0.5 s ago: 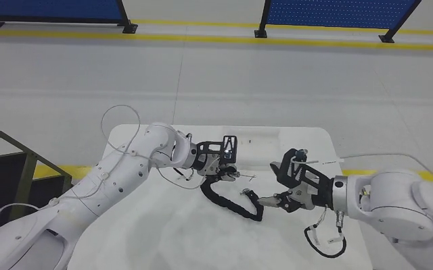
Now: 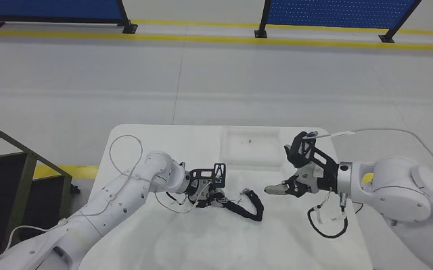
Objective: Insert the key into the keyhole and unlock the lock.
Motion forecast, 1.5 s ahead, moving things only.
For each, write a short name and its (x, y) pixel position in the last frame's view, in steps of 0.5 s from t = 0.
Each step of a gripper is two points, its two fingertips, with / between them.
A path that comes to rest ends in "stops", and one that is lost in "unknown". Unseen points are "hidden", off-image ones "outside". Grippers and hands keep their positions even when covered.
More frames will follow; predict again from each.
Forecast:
small metal key with ring: (235, 202) (233, 240) stops
robot's left gripper: (222, 197)/(222, 199) (222, 144)/(219, 186) (204, 86)/(206, 135) (201, 80)/(204, 130)
robot's right gripper: (265, 194)/(282, 152) (261, 173)/(272, 134) (258, 141)/(267, 102) (258, 125)/(269, 88)

